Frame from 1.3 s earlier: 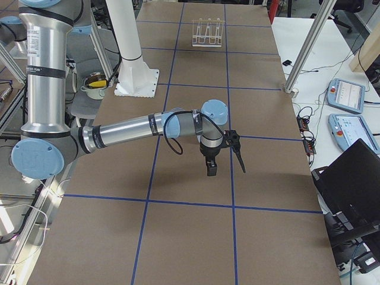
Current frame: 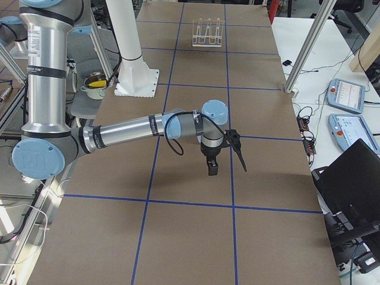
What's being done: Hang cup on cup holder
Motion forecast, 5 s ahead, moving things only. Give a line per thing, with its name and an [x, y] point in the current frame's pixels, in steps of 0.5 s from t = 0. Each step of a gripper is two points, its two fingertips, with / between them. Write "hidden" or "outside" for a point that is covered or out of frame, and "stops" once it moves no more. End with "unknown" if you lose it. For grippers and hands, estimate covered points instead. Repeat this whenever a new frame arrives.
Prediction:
light blue cup: [202, 135] [202, 135] [202, 135] [202, 135] [202, 135] [202, 135] [202, 135] [202, 135] [202, 135] [202, 135] [206, 126]
robot's right gripper: [206, 156]/[211, 174] [206, 154]/[211, 171] [207, 150]/[212, 167] [206, 139]/[212, 154] [201, 131]/[206, 146] [199, 129]/[204, 143] [201, 124]/[206, 138] [201, 127]/[205, 141] [201, 130]/[204, 144] [201, 135]/[203, 142] [204, 133]/[204, 134]

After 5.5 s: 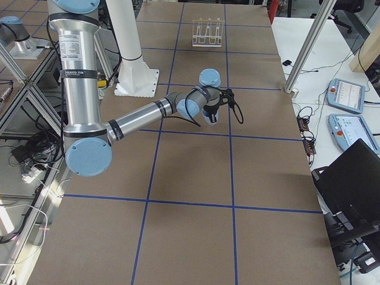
light blue cup: [210, 116] hidden hidden hidden [201, 37] [200, 32] [198, 28] [197, 23] stops
robot's left gripper: outside/[216, 4] [224, 6]/[224, 10] [224, 17]/[227, 17] [220, 27]/[225, 22] [210, 32]/[216, 22] [204, 31]/[211, 18] [201, 27]/[208, 14] [198, 26]/[207, 12] [195, 27]/[203, 13] [191, 27]/[200, 13] [190, 26]/[198, 13]
robot's right gripper: [211, 119]/[211, 120] [219, 95]/[219, 96] [216, 74]/[216, 74] [206, 56]/[206, 57] [198, 43]/[198, 44] [193, 32]/[193, 33] [191, 29]/[191, 29] stops

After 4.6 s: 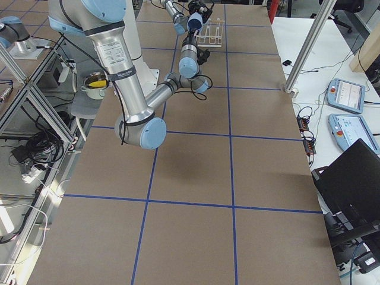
light blue cup: [195, 21] [196, 21] [197, 21] [199, 22] [209, 27] [217, 30] [219, 24] [219, 19] stops
robot's left gripper: [191, 27]/[199, 14] [190, 26]/[198, 13] [191, 26]/[197, 15] [194, 24]/[200, 13] [206, 27]/[210, 16] [214, 32]/[216, 27] [220, 23]/[219, 26] [216, 14]/[215, 19] [217, 10]/[216, 15] [219, 10]/[218, 15] [219, 13]/[219, 18]
robot's right gripper: [191, 30]/[191, 31] [191, 30]/[191, 31] [193, 28]/[191, 31] [197, 27]/[191, 42] [205, 50]/[205, 66] [216, 78]/[220, 95] [224, 98]/[228, 115] [225, 118]/[229, 135] [229, 127]/[231, 145] [229, 146]/[234, 163] [231, 148]/[238, 165]

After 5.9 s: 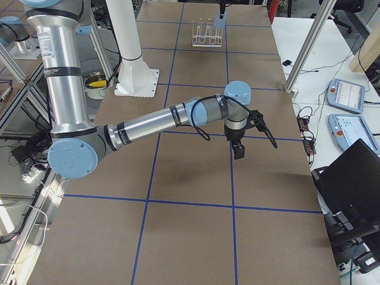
light blue cup: [220, 20] [219, 22] [219, 24] [218, 27] [217, 31] [216, 35] stops
robot's left gripper: [219, 15]/[219, 19] [220, 17]/[220, 21] [218, 18]/[219, 23] [217, 21]/[217, 25] [217, 23]/[217, 28] [217, 22]/[217, 28] [219, 16]/[218, 21] outside/[222, 6] outside/[214, 1] outside/[209, 2] outside/[208, 1]
robot's right gripper: [229, 141]/[237, 158] [229, 141]/[236, 158] [229, 141]/[236, 157] [229, 140]/[237, 157] [229, 140]/[237, 157] [229, 140]/[237, 156] [230, 139]/[237, 155] [229, 140]/[235, 158] [224, 141]/[228, 159] [219, 144]/[224, 162] [215, 149]/[219, 167]

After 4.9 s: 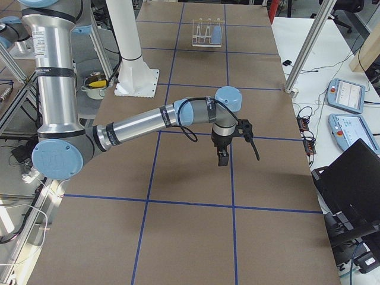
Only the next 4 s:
robot's right gripper: [216, 147]/[220, 165] [210, 153]/[213, 171] [210, 153]/[213, 171] [206, 158]/[209, 176] [201, 166]/[204, 185] stops

